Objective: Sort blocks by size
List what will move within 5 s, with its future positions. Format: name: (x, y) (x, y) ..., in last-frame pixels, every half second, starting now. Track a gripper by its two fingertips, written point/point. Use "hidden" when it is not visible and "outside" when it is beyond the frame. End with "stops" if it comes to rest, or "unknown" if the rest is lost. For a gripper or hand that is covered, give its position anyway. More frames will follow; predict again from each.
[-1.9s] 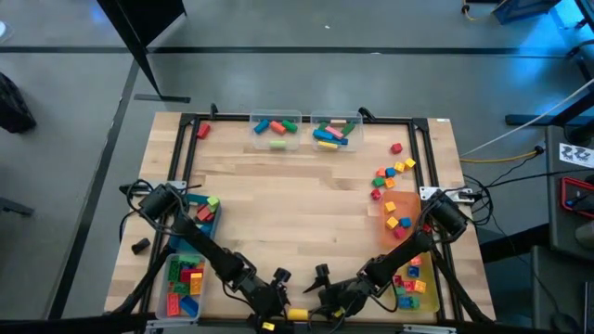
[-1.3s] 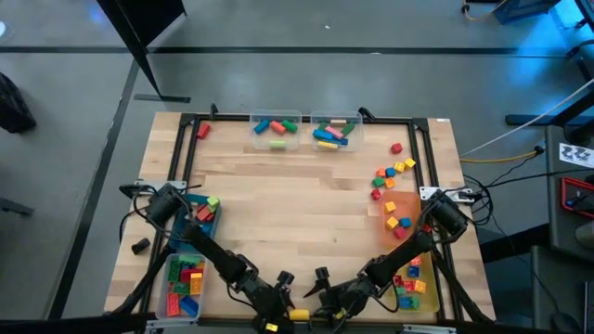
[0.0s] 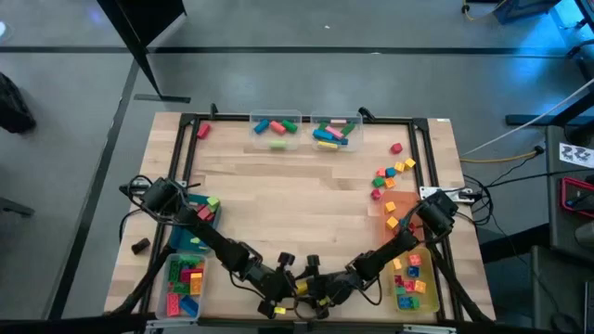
yellow cylinder block: (299, 289) (298, 284) (284, 242) (274, 199) (273, 171) (272, 143) (272, 132) stops
robot's left gripper: (299, 289)/(296, 296) (287, 274)/(286, 276) (258, 230)/(258, 230) (248, 188)/(248, 188) (244, 152)/(244, 153) (238, 130)/(239, 133) (224, 115)/(230, 121) (208, 123)/(214, 127) (206, 129)/(212, 133) stops
robot's right gripper: (295, 298)/(293, 281) (294, 295)/(293, 284) (279, 256)/(280, 248) (260, 164)/(263, 157) (273, 125)/(278, 118) (276, 121)/(282, 115) (279, 126)/(284, 120) (285, 123)/(289, 116) (289, 127)/(294, 120) stops

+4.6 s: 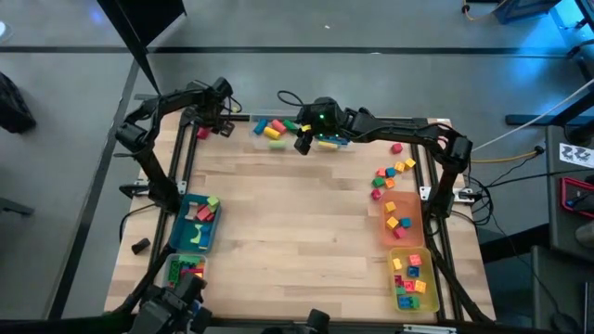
robot's left gripper: (207, 128)/(213, 131) (208, 127)/(215, 130) (217, 106)/(223, 108) (210, 115)/(216, 118) (204, 119)/(209, 124) (204, 116)/(212, 123) (204, 119)/(211, 126) (203, 120)/(209, 128) (208, 128)/(214, 135) (210, 131)/(216, 139) (199, 137)/(209, 142)
robot's right gripper: (291, 130)/(295, 122) (291, 129)/(295, 122) (291, 130)/(295, 122) (292, 130)/(296, 123) (294, 133)/(298, 125) (295, 134)/(299, 126) (297, 136)/(301, 128) stops

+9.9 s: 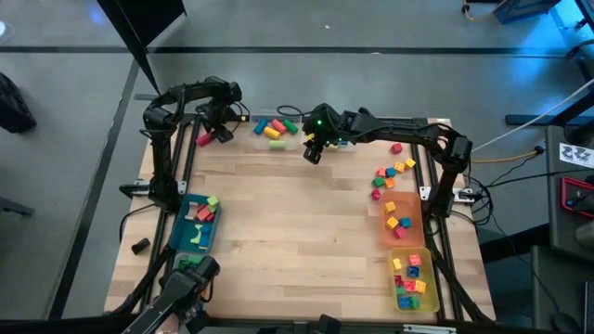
red cylinder block: (204, 139) (205, 139) (205, 140) (205, 140) (206, 140) (207, 140) (208, 141) (208, 141) (206, 140) (218, 125) (251, 127)
robot's left gripper: (209, 134)/(212, 139) (206, 133)/(212, 140) (206, 135)/(210, 141) (207, 135)/(210, 139) (205, 137)/(207, 141) (209, 135)/(210, 136) (205, 137)/(210, 143) (209, 138)/(212, 142) (207, 139)/(209, 143) (218, 124)/(221, 128) (260, 123)/(261, 126)
robot's right gripper: (305, 143)/(308, 136) (305, 144)/(309, 136) (305, 144)/(309, 136) (305, 144)/(309, 136) (305, 143)/(308, 136) (305, 140)/(309, 132) (308, 142)/(312, 135) (308, 142)/(312, 135) (309, 141)/(312, 133) (331, 138)/(335, 130) (366, 146)/(370, 137)

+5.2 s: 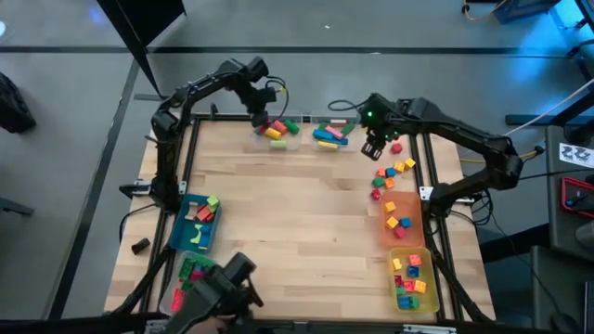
red cylinder block: (265, 127) (287, 135) stops
robot's left gripper: (267, 123)/(268, 127) (283, 119)/(285, 127) (284, 122)/(286, 129) (301, 117)/(300, 124) (290, 120)/(285, 126) (290, 118)/(283, 125) (308, 100)/(308, 109) (262, 100)/(265, 108) (243, 126)/(247, 135) (243, 137)/(246, 145) (243, 137)/(246, 145)
robot's right gripper: (372, 140)/(377, 132) (383, 138)/(391, 133) (395, 145)/(403, 142) (393, 145)/(401, 142) (393, 145)/(401, 142) (392, 145)/(400, 142) (394, 149)/(402, 146) (394, 149)/(402, 147) (394, 148)/(402, 146) (383, 160)/(391, 159) (376, 171)/(384, 169)

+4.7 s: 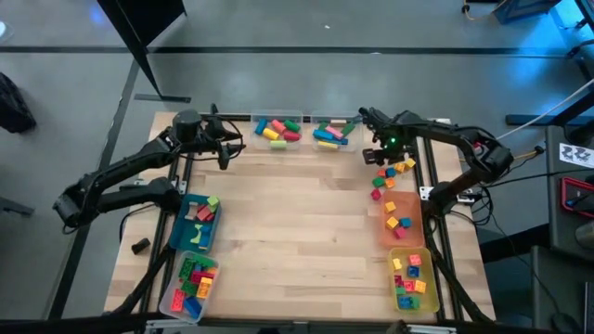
robot's left gripper: (243, 137)/(246, 145) (243, 137)/(246, 145) (240, 140)/(244, 148) (240, 139)/(244, 147) (240, 139)/(244, 147) (234, 140)/(238, 149) (229, 144)/(233, 152) (235, 152)/(238, 160) (232, 153)/(237, 161) (228, 149)/(234, 156) (228, 150)/(234, 158)
robot's right gripper: (380, 165)/(389, 164) (380, 171)/(389, 169) (381, 174)/(390, 173) (379, 175)/(384, 174) (369, 176)/(374, 175) (350, 168)/(354, 166) (341, 189)/(344, 186) (353, 225)/(356, 222) (385, 253)/(389, 249) (400, 280)/(405, 277) (400, 286)/(407, 281)

